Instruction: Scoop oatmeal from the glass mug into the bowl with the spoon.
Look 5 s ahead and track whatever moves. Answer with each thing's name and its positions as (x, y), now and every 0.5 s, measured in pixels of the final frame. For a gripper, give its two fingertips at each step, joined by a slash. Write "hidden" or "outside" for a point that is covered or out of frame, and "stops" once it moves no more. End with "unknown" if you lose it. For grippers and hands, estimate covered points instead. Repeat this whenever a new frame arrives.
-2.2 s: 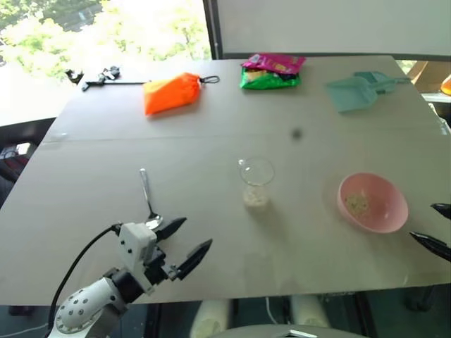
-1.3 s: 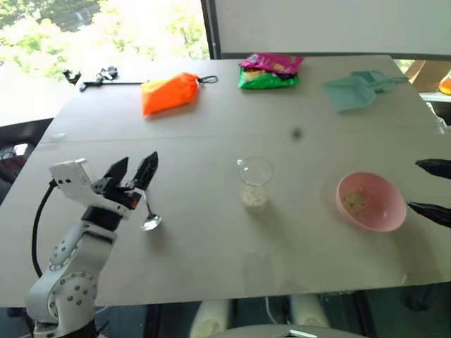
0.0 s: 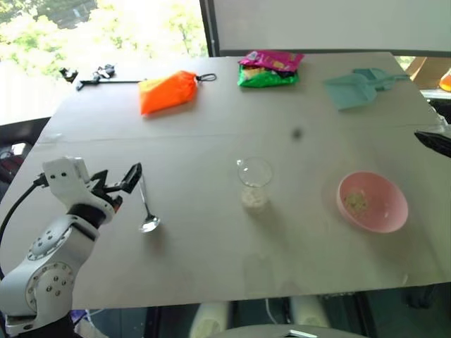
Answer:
metal spoon: (148, 203) (148, 203) (148, 203) (148, 203) (148, 203) (155, 175) (174, 104) (222, 92) (262, 89) (274, 86) (278, 86)
left gripper: (108, 170)/(140, 163) (101, 187)/(134, 183) (116, 192)/(148, 189) (124, 193)/(152, 191) (130, 195)/(152, 193) (145, 167)/(159, 166) (173, 96)/(178, 97) (221, 86)/(226, 89) (264, 85)/(267, 89) (270, 78)/(276, 88) (263, 69)/(276, 89)
right gripper: (429, 102)/(414, 132) (415, 98)/(418, 138) (406, 106)/(417, 153) (406, 110)/(418, 158) (409, 113)/(419, 160) (408, 106)/(412, 146) (402, 82)/(392, 111) (354, 78)/(341, 94) (304, 69)/(296, 74) (291, 67)/(286, 70) (293, 66)/(290, 70)

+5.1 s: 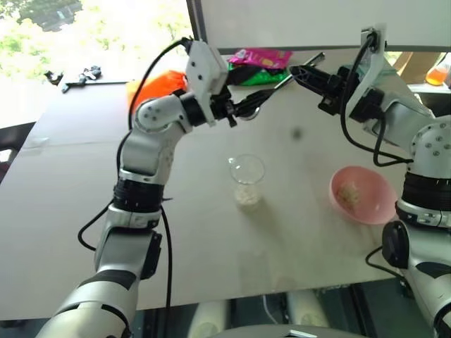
metal spoon: (278, 86) (318, 84) (333, 91) (337, 97) (339, 97) (342, 93) (331, 103) (310, 121) (307, 115) (311, 115) (316, 115)
glass mug: (255, 184) (255, 184) (255, 184) (250, 181) (261, 166) (283, 144) (297, 129) (295, 129) (292, 130) stops
left gripper: (262, 67)/(276, 89) (207, 117)/(230, 135) (211, 151)/(229, 169) (229, 153)/(236, 164) (248, 142)/(250, 147) (268, 121)/(270, 125) (279, 107)/(282, 110) (276, 106)/(279, 109) (273, 108)/(276, 111) (274, 108)/(277, 112) (276, 109)/(279, 113)
right gripper: (294, 66)/(290, 70) (336, 65)/(333, 68) (351, 73)/(348, 76) (354, 80)/(351, 83) (356, 78)/(353, 82) (358, 72)/(355, 75) (344, 84)/(341, 88) (318, 104)/(314, 108) (314, 96)/(311, 101) (323, 95)/(319, 99) (331, 94)/(328, 98)

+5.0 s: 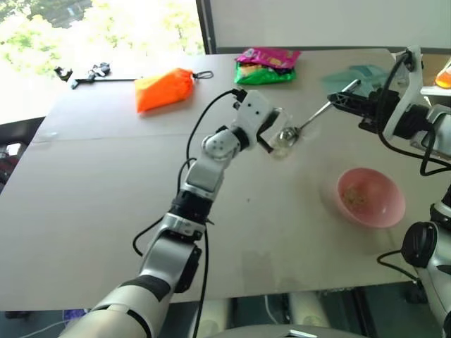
metal spoon: (316, 115) (343, 111) (361, 113) (373, 120) (390, 127) (409, 139) (412, 168) (405, 167) (382, 113) (309, 120) (268, 132)
glass mug: (294, 133) (308, 132) (316, 134) (322, 137) (328, 141) (332, 145) (332, 146) (326, 143) (315, 129) (284, 127) (255, 136)
left gripper: (276, 109)/(279, 113) (289, 108)/(292, 112) (296, 110)/(299, 113) (303, 113)/(306, 117) (311, 117)/(314, 121) (316, 120)/(319, 124) (317, 122)/(320, 125) (312, 117)/(315, 121) (297, 104)/(300, 107) (265, 105)/(268, 108) (235, 118)/(240, 120)
right gripper: (331, 94)/(328, 98) (362, 92)/(360, 96) (385, 93)/(382, 97) (403, 98)/(400, 102) (424, 105)/(422, 109) outside (448, 154)/(450, 161) (420, 150)/(417, 154) (401, 93)/(398, 98) (328, 84)/(312, 91) (328, 103)/(308, 118)

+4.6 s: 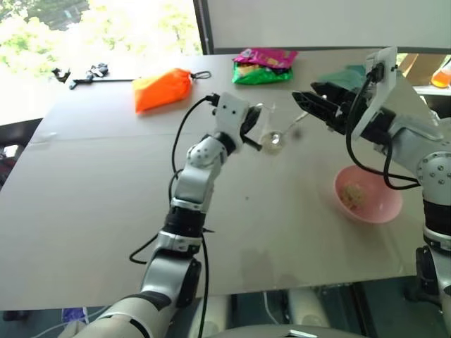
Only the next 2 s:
metal spoon: (292, 125) (262, 134) (232, 142) (209, 149) (211, 150)
glass mug: (276, 127) (250, 138) (223, 148) (203, 156) (206, 157)
left gripper: (257, 106)/(261, 109) (229, 120)/(234, 123) (201, 135)/(208, 137) (172, 146)/(190, 148) (153, 172)/(182, 177)
right gripper: (311, 84)/(292, 93) (332, 107)/(313, 124) (354, 130)/(334, 156) (371, 150)/(350, 182) (381, 164)/(360, 195)

